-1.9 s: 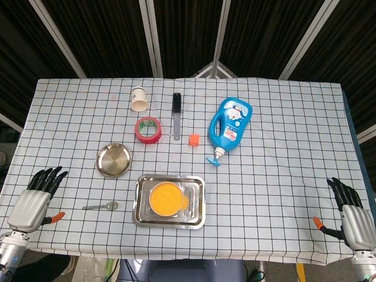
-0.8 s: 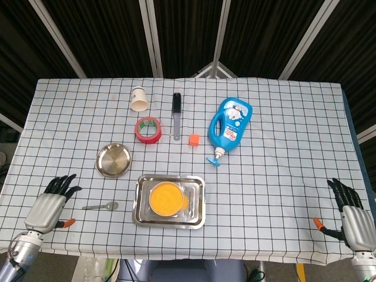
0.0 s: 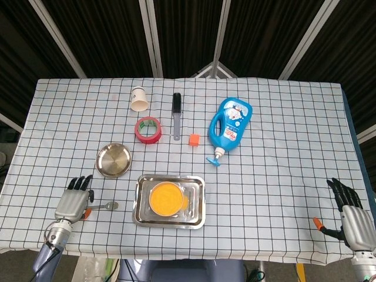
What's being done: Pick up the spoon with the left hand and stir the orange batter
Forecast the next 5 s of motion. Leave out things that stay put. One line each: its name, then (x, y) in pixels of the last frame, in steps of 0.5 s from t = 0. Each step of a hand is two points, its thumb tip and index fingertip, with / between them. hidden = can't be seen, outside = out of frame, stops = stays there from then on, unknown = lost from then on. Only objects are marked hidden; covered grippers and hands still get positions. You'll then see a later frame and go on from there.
metal spoon: (101, 206) (101, 206) (101, 206) (105, 206) (119, 193) (142, 193) (156, 192) stops
left robot hand: (90, 209)/(92, 202) (92, 209)/(93, 204) (92, 210)/(93, 205) (95, 207)/(96, 203) (109, 193)/(111, 189) (131, 194)/(134, 189) (145, 197)/(147, 189) (140, 190)/(142, 186) (145, 194)/(147, 188) stops

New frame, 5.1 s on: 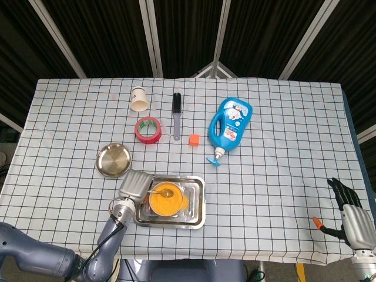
metal spoon: (156, 192) (157, 194) (157, 190) (158, 183) (159, 185) (163, 190) (164, 190) (160, 186) (162, 188) (165, 193) (166, 195)
left robot hand: (147, 194)/(149, 188) (149, 194)/(150, 188) (149, 189)/(152, 184) (152, 183)/(159, 177) (155, 184)/(164, 179) (160, 189)/(169, 183) (158, 189)/(167, 184) (156, 184)/(164, 180) (159, 187)/(169, 182) (163, 192)/(172, 187) (163, 193)/(172, 188)

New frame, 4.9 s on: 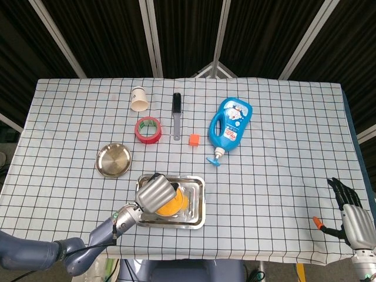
left robot hand: (163, 193)/(173, 189) (159, 192)/(169, 187) (165, 197)/(175, 194) (165, 197)/(175, 194) (165, 199)/(176, 197) (162, 198)/(173, 196) (158, 190)/(168, 186) (157, 189)/(167, 184) (161, 194)/(172, 191) (161, 192)/(171, 188) (159, 187)/(168, 183)

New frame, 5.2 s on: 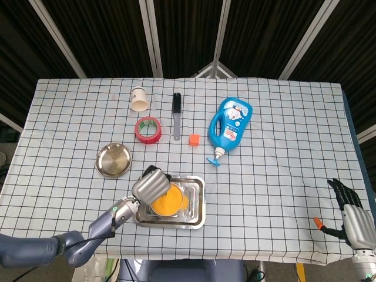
metal spoon: (160, 189) (160, 190) hidden hidden hidden hidden hidden hidden hidden (140, 178) (114, 165)
left robot hand: (157, 185)/(167, 180) (158, 187)/(167, 182) (161, 189)/(171, 185) (165, 193)/(175, 190) (166, 196)/(176, 193) (165, 195)/(175, 192) (168, 191)/(178, 188) (165, 193)/(176, 191) (155, 189)/(164, 185) (135, 177)/(142, 170) (107, 166)/(111, 160)

